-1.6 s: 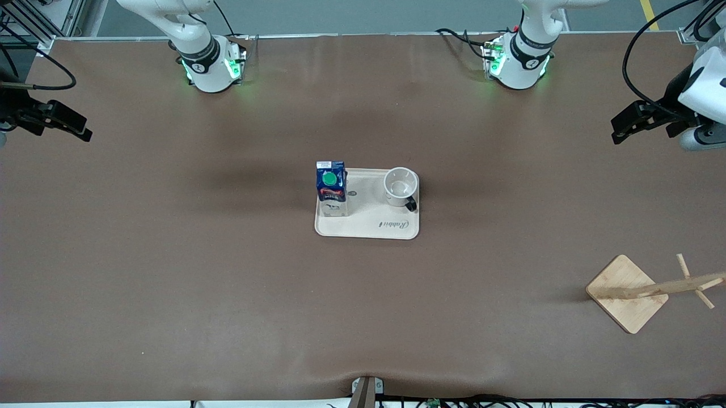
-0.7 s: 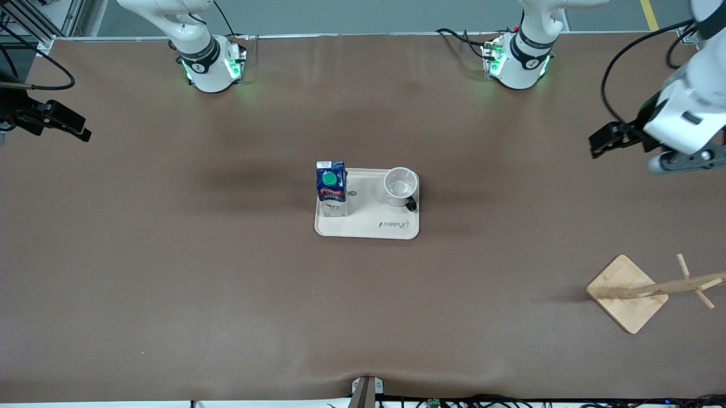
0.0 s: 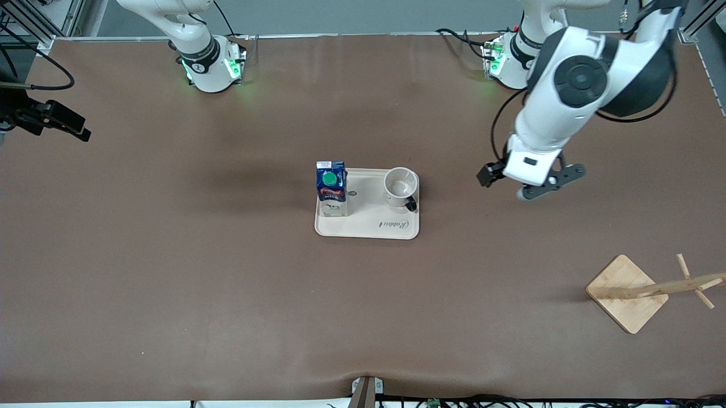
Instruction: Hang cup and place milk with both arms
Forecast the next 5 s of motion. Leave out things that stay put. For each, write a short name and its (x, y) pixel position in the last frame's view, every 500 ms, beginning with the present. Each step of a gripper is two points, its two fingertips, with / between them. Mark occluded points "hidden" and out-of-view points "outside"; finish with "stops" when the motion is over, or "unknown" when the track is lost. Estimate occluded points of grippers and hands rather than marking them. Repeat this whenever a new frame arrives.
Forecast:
white smiley mug: (400, 187) (400, 187) (400, 187) (399, 186) (403, 194) (452, 209) (551, 223) (620, 234) (648, 247) (667, 262) (677, 267)
robot's left gripper: (486, 183)/(519, 168) (420, 182)/(447, 165) (406, 186)/(424, 172) (402, 178)/(413, 169) (407, 180)/(409, 178) (457, 198)/(459, 196) (579, 217)/(583, 215) (644, 223)/(647, 221) (670, 235)/(672, 233) (672, 250)/(674, 248) (683, 252)/(684, 250)
robot's right gripper: (43, 131)/(87, 137) (43, 131)/(87, 137) (43, 131)/(87, 137) (43, 131)/(87, 137) (42, 132)/(86, 138) (67, 141)/(110, 143) (107, 154)/(148, 154) (204, 175)/(242, 174) (292, 178)/(328, 176) (311, 177)/(346, 174) (314, 178)/(347, 175)

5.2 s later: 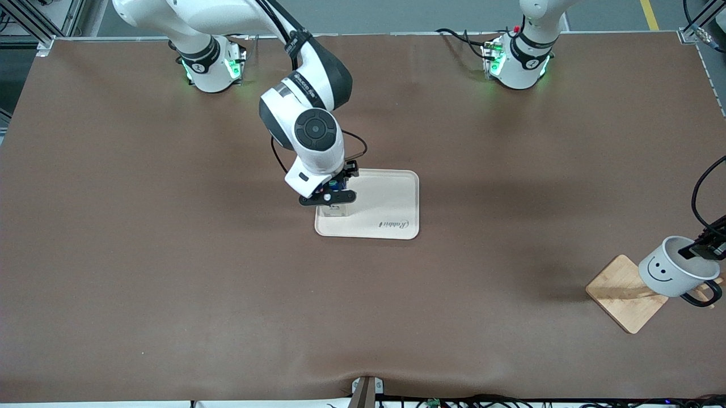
white smiley mug: (679, 270) (686, 271) (686, 288) (684, 297) (681, 288) stops
blue milk carton: (331, 188) (331, 188) (317, 189) (272, 192) (187, 199) (145, 203) (139, 203) (139, 200) (141, 196) stops
robot's left gripper: (684, 255)/(686, 253) (691, 256)/(692, 253) (682, 257)/(686, 249) (660, 253)/(678, 230) (624, 218)/(659, 201) (610, 199)/(653, 189) (597, 180)/(643, 173) (606, 170)/(656, 161) (621, 160)/(672, 152) (622, 150)/(673, 143) (614, 146)/(662, 141)
robot's right gripper: (312, 180)/(345, 177) (318, 187)/(343, 185) (313, 190)/(336, 189) (263, 188)/(288, 191) (156, 201)/(180, 202) (116, 205)/(139, 206) (114, 204)/(135, 205) stops

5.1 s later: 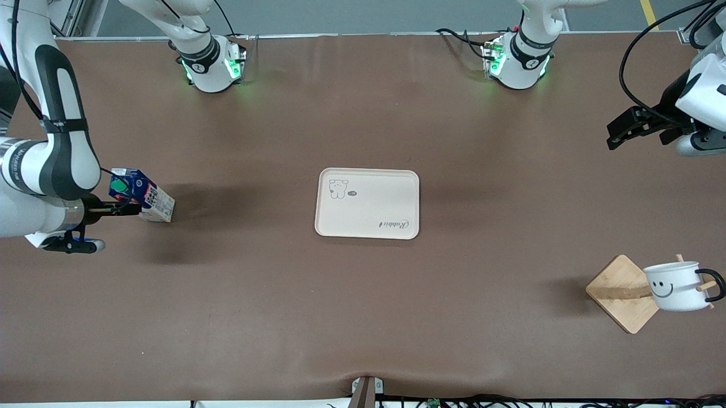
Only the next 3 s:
robot's left gripper: (611, 146)/(659, 141) (609, 146)/(656, 141) (608, 146)/(656, 141) (608, 146)/(656, 141) (605, 145)/(653, 141) (596, 142)/(643, 139) (597, 141)/(646, 140)
robot's right gripper: (106, 206)/(137, 208) (51, 226)/(89, 228) (20, 178)/(65, 178) (17, 120)/(62, 120) (11, 118)/(59, 118) (24, 122)/(76, 120) (19, 123)/(71, 122)

